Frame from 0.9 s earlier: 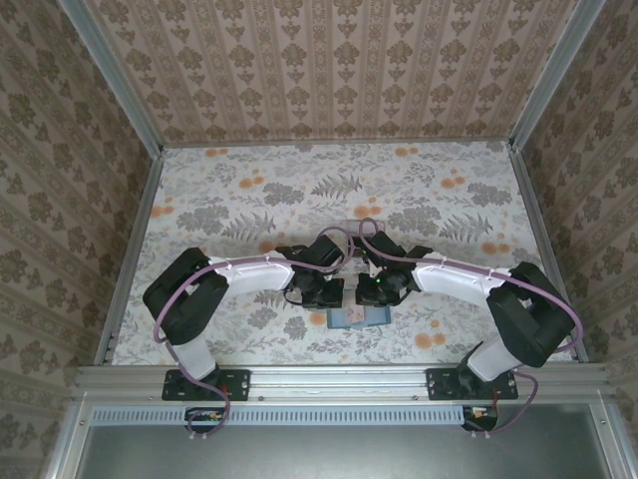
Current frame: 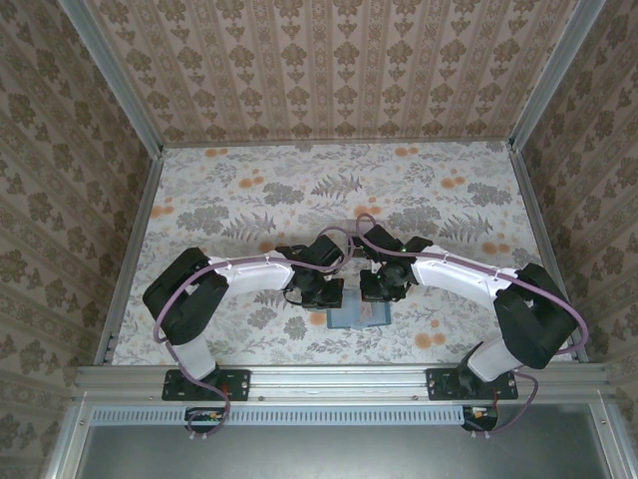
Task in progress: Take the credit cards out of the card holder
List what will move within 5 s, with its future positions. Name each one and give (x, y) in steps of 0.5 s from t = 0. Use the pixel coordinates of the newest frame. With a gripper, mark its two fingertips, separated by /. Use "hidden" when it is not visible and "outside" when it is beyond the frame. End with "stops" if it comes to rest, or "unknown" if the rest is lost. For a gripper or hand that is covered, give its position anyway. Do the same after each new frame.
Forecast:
pale pink credit card: (366, 310) (370, 303) (375, 296) (380, 289) (377, 256) (371, 230) (367, 227) stops
robot's left gripper: (337, 306)/(337, 306) (334, 307)/(334, 307) (331, 303)/(332, 303) (320, 308)/(321, 308) (312, 306)/(313, 306) (303, 301)/(304, 301) (297, 300)/(298, 299) (297, 300)/(299, 299) (297, 300)/(299, 299) (295, 298)/(300, 296) (269, 281)/(300, 278)
robot's right gripper: (367, 298)/(369, 298) (367, 296)/(368, 296) (371, 283)/(372, 283) (379, 283)/(379, 283) (377, 253)/(377, 253) (369, 224)/(369, 223) (367, 218)/(367, 218) (366, 227)/(366, 226) (367, 228)/(367, 225) (368, 226)/(370, 214) (373, 243)/(389, 213)

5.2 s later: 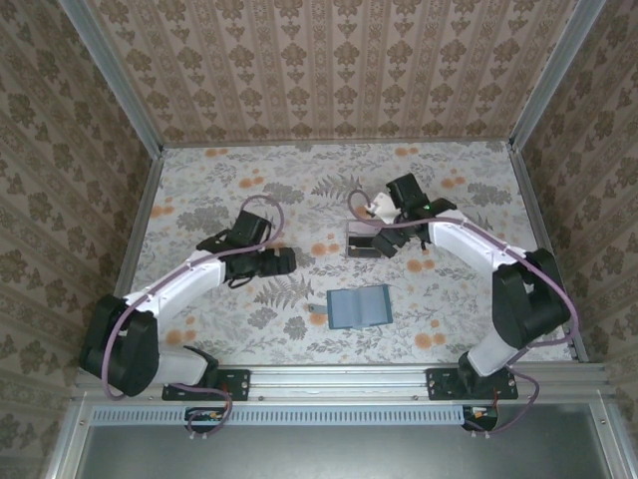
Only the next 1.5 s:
robot's left gripper: (256, 268)/(289, 264) (184, 255)/(220, 247) (170, 251)/(205, 241) (185, 228)/(220, 224)
robot's right gripper: (382, 242)/(404, 215) (428, 237)/(463, 233) (430, 222)/(465, 224) (430, 219)/(465, 220)

